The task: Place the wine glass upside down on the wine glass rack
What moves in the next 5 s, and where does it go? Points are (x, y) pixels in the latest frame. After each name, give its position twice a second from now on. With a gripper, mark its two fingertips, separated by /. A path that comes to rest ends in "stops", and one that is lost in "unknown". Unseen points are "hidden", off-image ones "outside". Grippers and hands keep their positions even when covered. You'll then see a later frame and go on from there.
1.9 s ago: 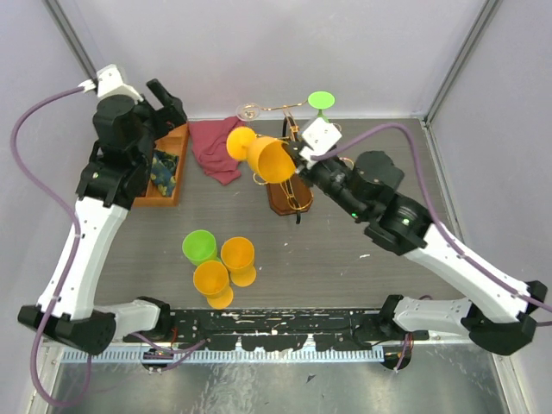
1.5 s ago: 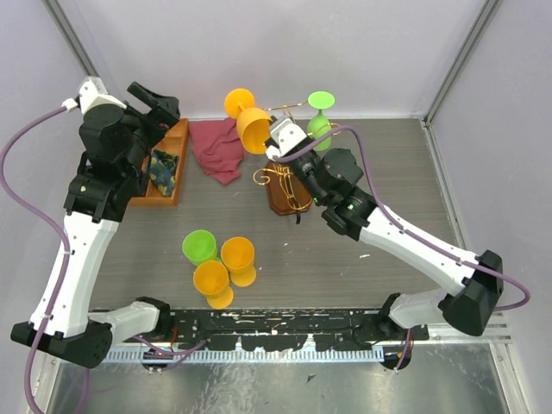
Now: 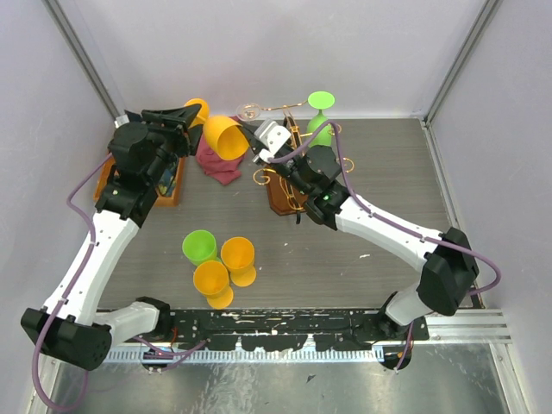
orange plastic wine glass: (220, 132) (219, 131) (218, 131) (218, 129) (216, 124) (200, 113) (179, 121) (184, 148) (208, 163) (229, 170) (241, 174)
robot's left gripper: (202, 124)/(198, 105) (207, 124)/(204, 109) (208, 119)/(207, 111) (207, 117)/(206, 113) (206, 108)/(205, 105) (184, 91)/(184, 89) (161, 94)/(162, 93) (179, 125)/(181, 125) (212, 139)/(213, 140) (230, 148)/(232, 149) (243, 153)/(244, 153)
robot's right gripper: (237, 123)/(237, 123) (235, 121)/(235, 121) (235, 121)/(235, 121) (235, 121)/(235, 121) (234, 121)/(237, 118) (231, 140)/(246, 122) (249, 137)/(275, 114) (277, 115)/(307, 98) (292, 114)/(322, 98) (294, 118)/(324, 102) (297, 117)/(327, 101)

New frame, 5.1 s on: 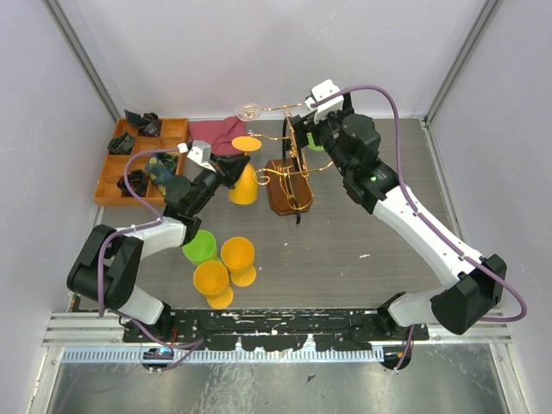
orange plastic wine glass: (244, 175) (263, 167) (264, 164) (263, 161) (256, 162) stops
robot's left gripper: (246, 153)/(247, 154) (258, 149)/(259, 150) (263, 146)/(264, 147) (260, 141)/(261, 142) (251, 142)/(252, 143) (252, 146)/(253, 147) (256, 149)/(263, 153) (248, 153)/(260, 160) (217, 155)/(234, 160) (189, 164)/(215, 170) (173, 200)/(203, 203)
robot's right gripper: (297, 117)/(327, 101) (299, 116)/(330, 100) (301, 116)/(332, 100) (303, 116)/(333, 100) (303, 116)/(333, 100) (303, 117)/(332, 101) (302, 120)/(331, 104) (302, 121)/(331, 105) (306, 115)/(338, 101) (318, 113)/(353, 105) (326, 115)/(362, 109)

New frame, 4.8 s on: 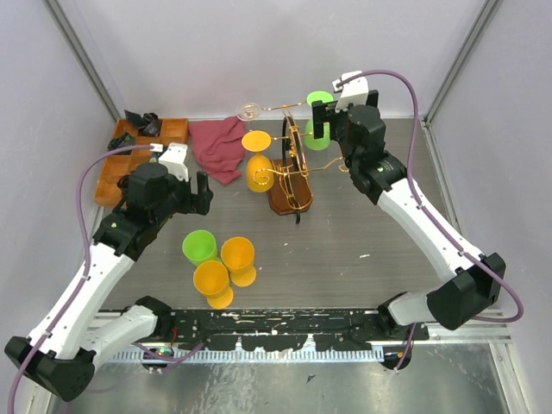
green plastic wine glass: (202, 250) (202, 250) (202, 250) (206, 243) (187, 174) (174, 81) (243, 65) (249, 54) (251, 54) (255, 57) (260, 58)
robot's left gripper: (181, 187)/(211, 193) (167, 219)/(197, 221) (178, 235)/(194, 236) (192, 238)/(192, 238) (175, 190)/(175, 190) (151, 84)/(151, 84) (218, 71)/(218, 71) (227, 67)/(227, 67) (224, 70)/(224, 70) (226, 75)/(226, 75) (231, 77)/(231, 77)
robot's right gripper: (321, 113)/(356, 106) (331, 115)/(368, 110) (335, 117)/(372, 112) (339, 117)/(376, 112) (333, 115)/(369, 111) (304, 89)/(339, 87) (285, 66)/(311, 70) (277, 51)/(289, 58) (271, 44)/(280, 47) (265, 37)/(270, 40) (263, 36)/(266, 38)

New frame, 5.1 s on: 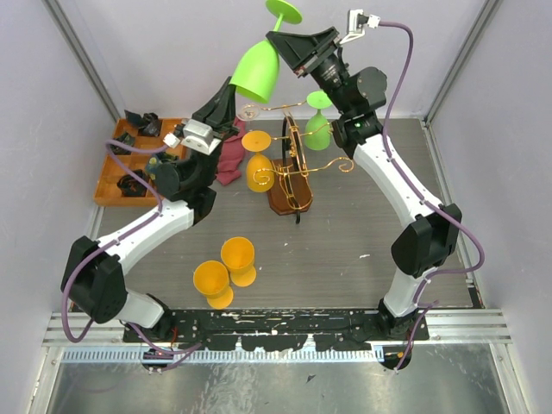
green plastic wine glass: (261, 59) (266, 61) (294, 68) (338, 82) (371, 132) (352, 152) (344, 160) (337, 156) (322, 153) (325, 148) (333, 149)
robot's left gripper: (232, 77)/(232, 77) (241, 83)/(246, 85) (238, 97)/(258, 106) (234, 114)/(257, 123) (221, 117)/(244, 123) (215, 118)/(237, 124) stops
robot's right gripper: (266, 35)/(267, 36) (271, 30)/(272, 30) (292, 34)/(294, 34) (367, 49)/(370, 50) (378, 117)/(382, 116) (354, 135)/(356, 133) (341, 146)/(343, 144) (332, 141)/(333, 138) (322, 140)/(323, 137) (327, 133)/(328, 131) (334, 135)/(336, 133)

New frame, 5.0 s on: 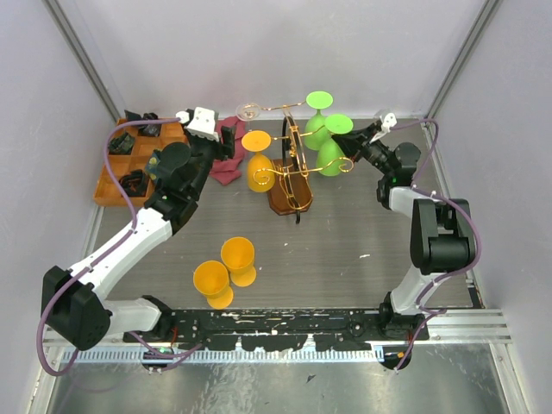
robot's left gripper: (211, 120)/(234, 125) (211, 120)/(234, 125) (209, 120)/(232, 125) (204, 130)/(231, 138) (188, 147)/(219, 157) (192, 169)/(220, 180) (190, 178)/(220, 190) (189, 204)/(218, 217) (193, 220)/(221, 233) (202, 225)/(227, 237) (217, 234)/(235, 243)
robot's right gripper: (334, 135)/(336, 133) (326, 141)/(328, 139) (330, 147)/(338, 141) (357, 150)/(368, 145) (378, 124)/(399, 120) (384, 103)/(412, 100) (388, 96)/(416, 96) (390, 101)/(415, 105) (385, 117)/(410, 120) stops

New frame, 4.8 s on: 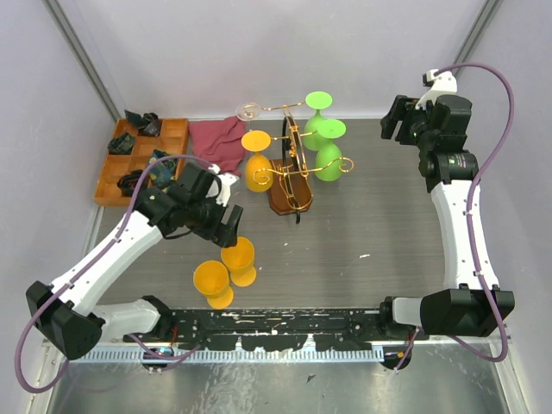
orange plastic wine glass: (239, 260) (240, 257) (229, 244) (200, 193) (185, 122) (206, 80) (213, 77) (211, 77) (216, 86) (221, 89) (225, 89)
robot's left gripper: (212, 230)/(235, 242) (224, 239)/(230, 242) (217, 232)/(217, 232) (180, 190)/(180, 190) (155, 113)/(155, 113) (185, 87)/(185, 87) (196, 91)/(196, 91) (188, 92)/(188, 92) (193, 97)/(193, 97) (198, 102)/(198, 102) (205, 102)/(205, 102)
robot's right gripper: (384, 121)/(410, 123) (384, 121)/(410, 123) (383, 122)/(409, 124) (380, 117)/(409, 119) (365, 94)/(390, 97) (308, 92)/(328, 99) (262, 88)/(272, 96) (247, 67)/(251, 72) (232, 61)/(234, 67) (230, 59)/(231, 63) (225, 66)/(226, 70)

